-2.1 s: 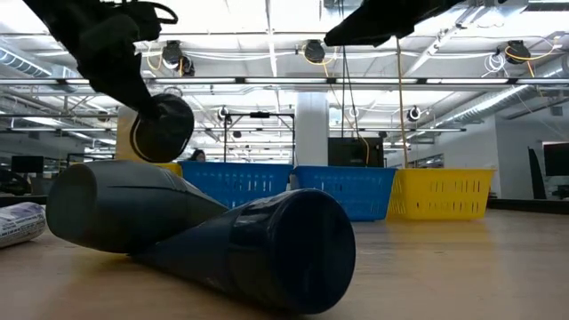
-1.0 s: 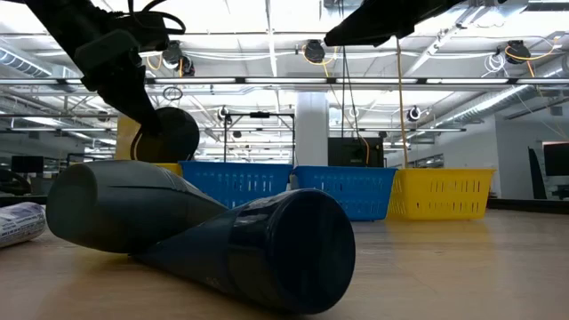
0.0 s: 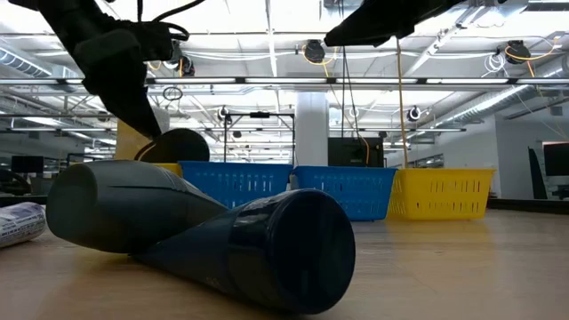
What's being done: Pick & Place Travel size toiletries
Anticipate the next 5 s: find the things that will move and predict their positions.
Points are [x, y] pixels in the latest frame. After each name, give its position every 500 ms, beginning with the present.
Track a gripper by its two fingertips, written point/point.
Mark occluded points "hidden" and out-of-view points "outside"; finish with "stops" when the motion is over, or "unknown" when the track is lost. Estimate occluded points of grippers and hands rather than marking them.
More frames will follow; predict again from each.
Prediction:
white and purple toothpaste tube: [16, 225] [16, 225] [16, 225] [16, 225] [16, 225] [16, 225] [16, 225] [16, 225] [12, 224] [16, 207] [21, 190]
robot's left gripper: [160, 140]/[160, 135] [129, 148]/[128, 143] [154, 87]/[157, 77] [177, 71]/[169, 54] [144, 74]/[139, 37] [88, 125]/[107, 92] [51, 178]/[78, 161] [29, 208]/[60, 194] [21, 236]/[56, 223] [10, 247]/[28, 242] [66, 207]/[71, 204]

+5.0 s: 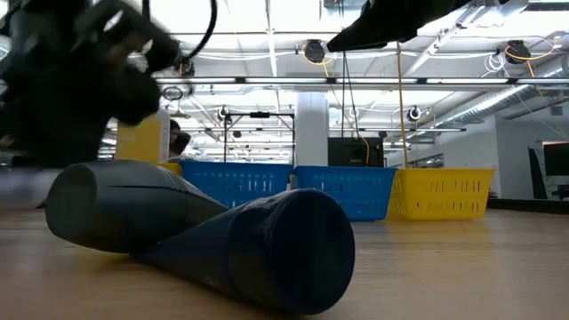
white and purple toothpaste tube: [21, 188] [146, 50] [236, 27] [277, 18] [289, 11] [296, 11] [299, 15] [311, 25] [345, 51] [399, 97] [420, 137]
robot's left gripper: [74, 196]/[79, 193] [209, 34]/[211, 30] outside outside outside outside outside outside outside [258, 29]/[263, 28] [257, 63]/[262, 62]
robot's right gripper: [332, 46]/[330, 48] [333, 43]/[330, 46] [339, 24]/[333, 31] [319, 18]/[319, 24] [308, 23]/[311, 27] [294, 29]/[297, 33] [296, 38]/[296, 38] [313, 39]/[313, 39] [358, 77]/[358, 77] [416, 118]/[416, 118] [436, 151]/[436, 151]

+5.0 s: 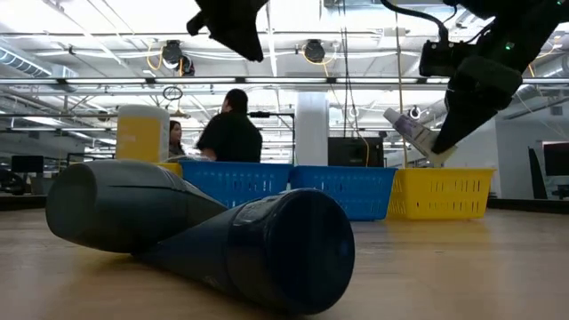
robot's left gripper: [258, 61]/[262, 61] [247, 83]/[251, 83] [227, 103]/[232, 103] [211, 142]/[215, 142] [213, 168]/[218, 167] [212, 198]/[219, 198] [206, 195]/[223, 195] [190, 191]/[210, 191] [193, 194]/[214, 194] [192, 209]/[213, 209] [203, 208]/[208, 208]
robot's right gripper: [436, 151]/[436, 151] [437, 151]/[437, 152] [422, 140]/[420, 141] [404, 124]/[403, 126] [403, 122]/[401, 125] [400, 120]/[399, 122] stops

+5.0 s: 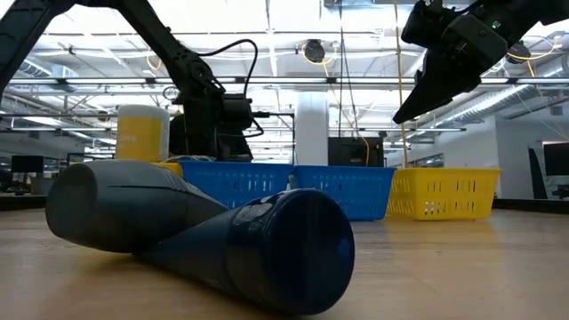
white toothpaste tube: hidden hidden [235, 122] [281, 43] [306, 4] [317, 5] [316, 11] [315, 16] [315, 18] stops
robot's left gripper: [203, 208]/[208, 208] [207, 198]/[211, 197] [245, 125]/[248, 123] [299, 25]/[301, 21] outside outside outside outside outside outside outside
robot's right gripper: [398, 117]/[396, 120] [398, 117]/[396, 120] [384, 101]/[383, 105] [361, 62]/[360, 69] [340, 5]/[340, 15] outside/[329, 8] [327, 24]/[330, 33] [322, 24]/[325, 34] [311, 31]/[315, 39] [312, 35]/[312, 35] [318, 37]/[318, 37]

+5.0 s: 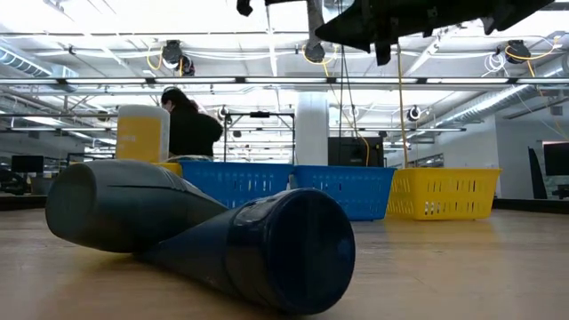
white toothpaste tube: [316, 20] [321, 34] [368, 85] [415, 136] hidden hidden hidden hidden hidden hidden hidden
robot's left gripper: outside outside outside [267, 0]/outside [265, 12]/[275, 9] [260, 26]/[269, 25] [229, 91]/[240, 89] [193, 131]/[206, 128] [181, 141]/[195, 140] [183, 166]/[196, 164] [179, 193]/[193, 191]
robot's right gripper: [318, 37]/[318, 37] [341, 45]/[341, 45] [397, 80]/[397, 80] [444, 138]/[444, 138] [454, 152]/[454, 152] [446, 142]/[445, 146] [433, 104]/[430, 110] stops

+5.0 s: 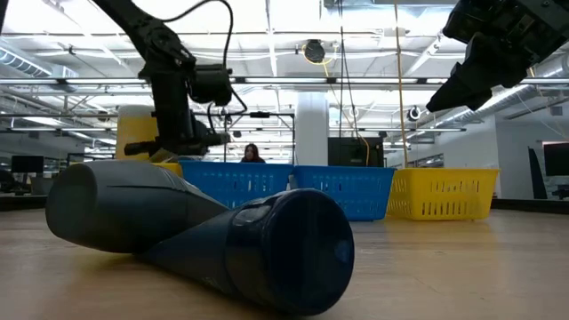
small white tube: hidden hidden hidden hidden hidden hidden hidden [256, 101] [298, 59] [313, 48] [322, 47]
robot's left gripper: [179, 193]/[193, 191] [174, 197]/[188, 196] [161, 198]/[185, 197] [158, 201]/[183, 201] [154, 212]/[177, 214] [164, 212]/[168, 213] [190, 176]/[194, 176] [271, 105]/[273, 102] [302, 59]/[305, 55] [321, 60]/[324, 57] [328, 58]/[331, 56]
robot's right gripper: [433, 100]/[429, 106] [433, 100]/[429, 106] [433, 100]/[429, 106] [433, 101]/[430, 106] [433, 101]/[430, 106] [433, 101]/[430, 106] [429, 97]/[426, 103] [405, 58]/[403, 65] [379, 42]/[379, 49] [351, 33]/[353, 40] [335, 29]/[336, 38]

